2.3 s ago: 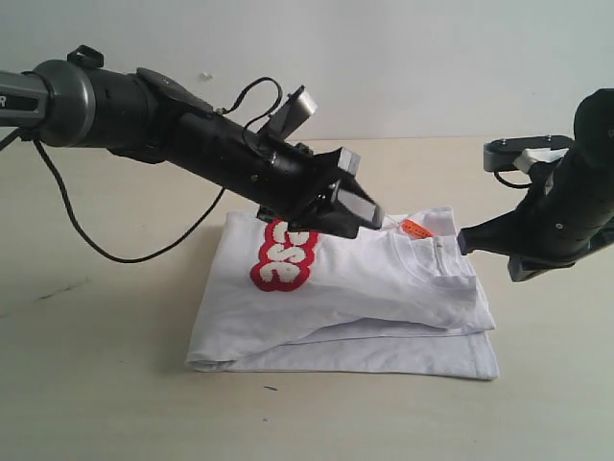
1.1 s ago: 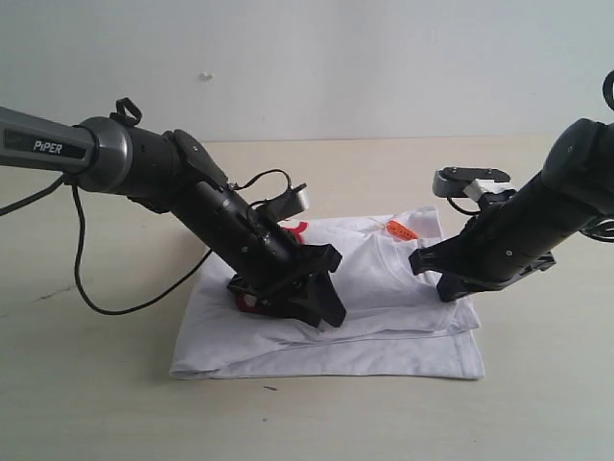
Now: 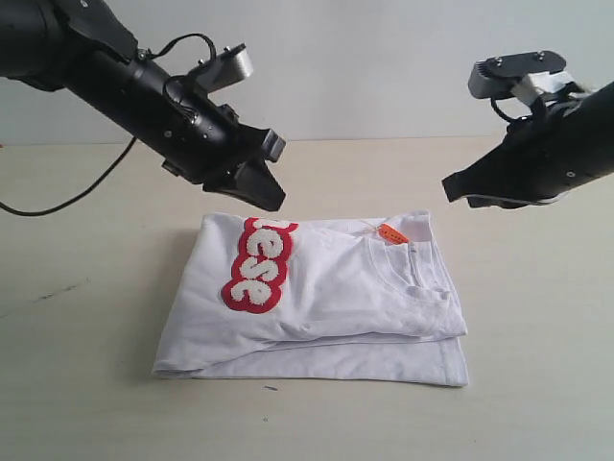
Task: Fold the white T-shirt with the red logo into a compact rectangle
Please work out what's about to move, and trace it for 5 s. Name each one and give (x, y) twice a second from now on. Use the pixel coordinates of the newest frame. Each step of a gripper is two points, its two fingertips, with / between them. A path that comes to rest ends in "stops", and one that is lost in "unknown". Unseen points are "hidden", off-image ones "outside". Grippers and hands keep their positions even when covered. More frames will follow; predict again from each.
robot's left gripper: (283, 204)/(283, 204) (225, 136)/(226, 136) (174, 131)/(175, 131) (174, 130)/(174, 130) (169, 121)/(170, 121) outside outside stops
robot's right gripper: (470, 199)/(470, 199) (517, 195)/(517, 195) (529, 172)/(529, 172) stops

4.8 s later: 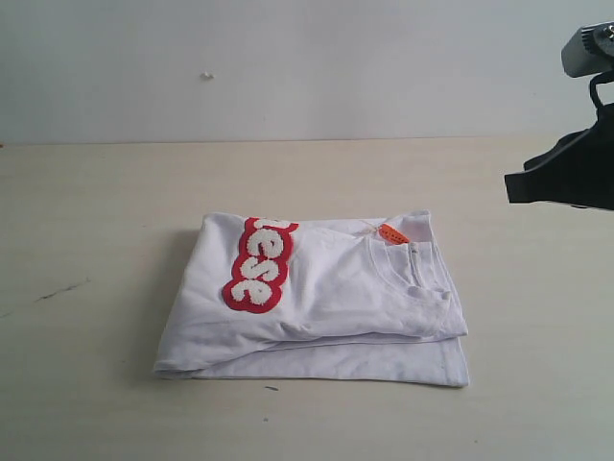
robot's right gripper: (529, 173)/(529, 173) (529, 173)/(529, 173) (529, 173)/(529, 173) (529, 173)/(529, 173) (529, 173)/(529, 173) (560, 137)/(560, 136) outside outside stops

